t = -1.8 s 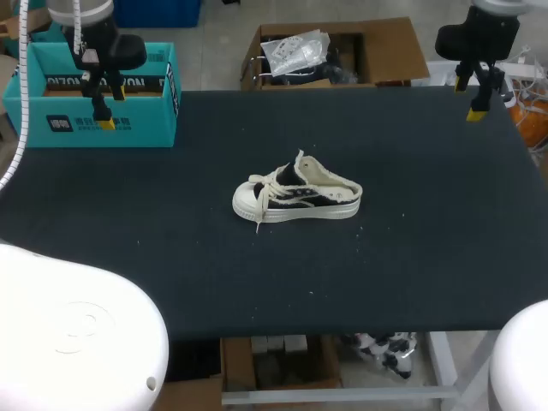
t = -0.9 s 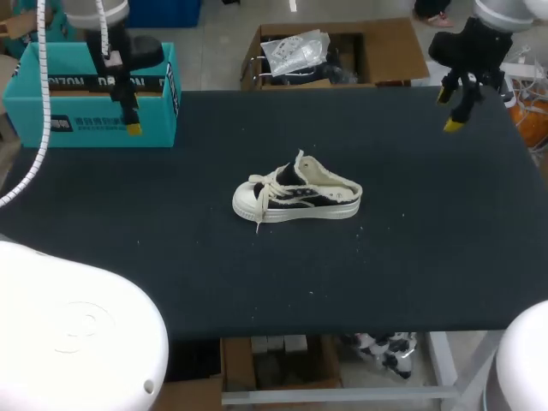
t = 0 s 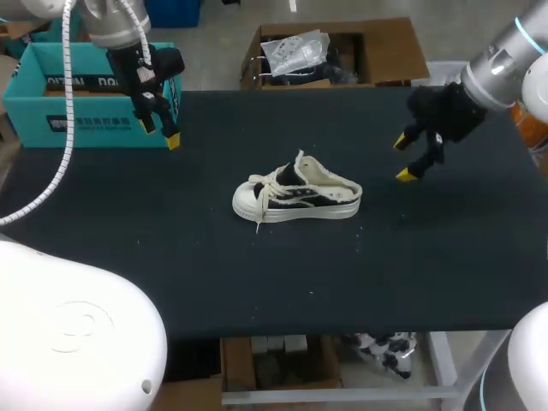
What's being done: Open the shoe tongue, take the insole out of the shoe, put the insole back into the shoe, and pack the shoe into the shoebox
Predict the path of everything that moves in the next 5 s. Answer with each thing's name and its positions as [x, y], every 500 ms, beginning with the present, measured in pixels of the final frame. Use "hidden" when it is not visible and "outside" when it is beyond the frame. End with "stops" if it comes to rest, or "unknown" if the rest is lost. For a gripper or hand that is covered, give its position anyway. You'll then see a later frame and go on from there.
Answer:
robot's left gripper: [161, 131] [203, 137] [234, 149] [249, 154] [258, 157] [281, 152] [294, 162] [280, 157] [245, 169] [249, 166] [266, 138]
robot's right gripper: [403, 158] [383, 176] [358, 188] [348, 198] [342, 199] stops

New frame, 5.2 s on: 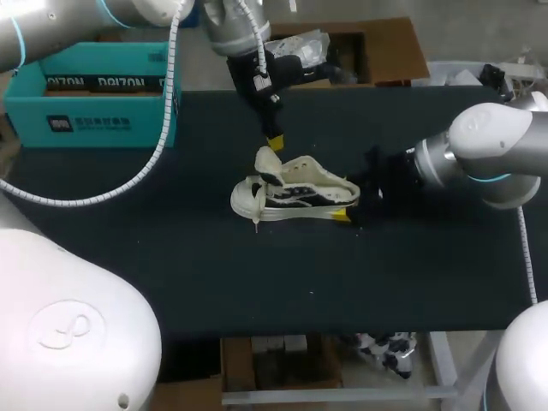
robot's left gripper: [276, 140] [287, 154] [296, 178] [300, 189] [302, 202] [301, 203] [303, 200] [301, 203] [302, 205] [303, 203] [301, 198]

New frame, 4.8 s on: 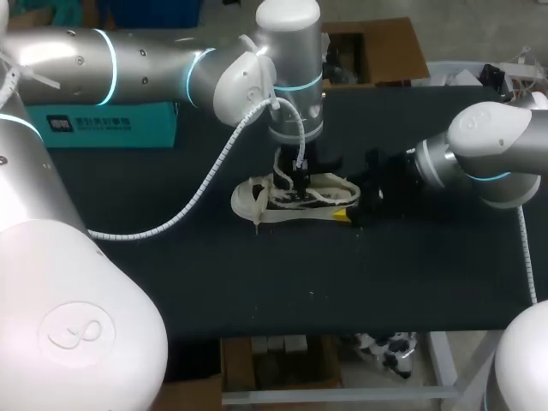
blue and white insole: [299, 197] [299, 194] [299, 193] [302, 190] [307, 186] [312, 191] [312, 191] [312, 190] [313, 190] [312, 187] [312, 184]
robot's left gripper: [303, 199] [302, 195] [304, 193] [308, 180] [312, 180] [321, 184] [331, 187] [341, 188] [345, 186] [342, 179] [340, 176]

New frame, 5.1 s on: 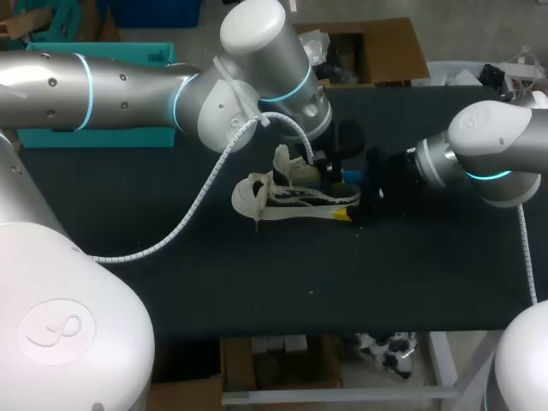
blue and white insole: [312, 183] [312, 184] [311, 183] [317, 183] [323, 179] [335, 158] [344, 132] [339, 106] [319, 91] [299, 76] [255, 85]
robot's left gripper: [340, 175] [336, 178] [333, 176] [341, 177] [344, 174] [354, 148] [353, 117] [350, 92] [339, 73] [291, 52] [239, 57]
robot's right gripper: [342, 200] [342, 200] [342, 200] [340, 201] [347, 203] [364, 191] [373, 173] [377, 167] [374, 157] [354, 148] [332, 150]

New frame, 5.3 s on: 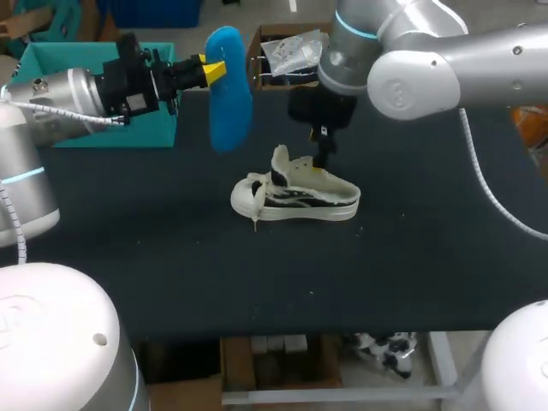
blue and white insole: [229, 91] [214, 103] [221, 98] [229, 93] [238, 71] [247, 45] [242, 48] [249, 59] [253, 67] [263, 92] [276, 123]
robot's left gripper: [215, 64] [199, 77] [195, 78] [212, 70] [233, 36] [233, 20] [227, 23] [232, 28] [241, 39] [244, 66] [261, 84]
robot's right gripper: [317, 150] [311, 158] [309, 162] [315, 163] [324, 166] [314, 169] [315, 179] [326, 175] [337, 176] [350, 181] [365, 206]

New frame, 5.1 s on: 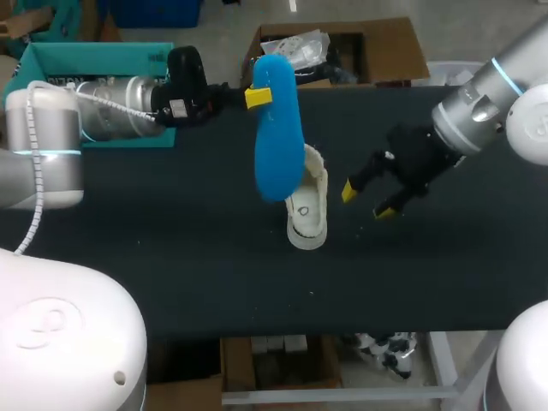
blue and white insole: [279, 129] [279, 139] [279, 140] [278, 139] [278, 139] [279, 140] [279, 140] [290, 143] [302, 150] [315, 163] [319, 165]
robot's left gripper: [263, 91] [268, 99] [268, 100] [268, 100] [268, 101] [268, 101] [269, 101] [269, 102] [291, 120] [301, 138] [306, 142]
robot's right gripper: [366, 204] [366, 201] [376, 204] [377, 188] [373, 187] [375, 189] [372, 190] [359, 192] [343, 194] [335, 195] [336, 198]

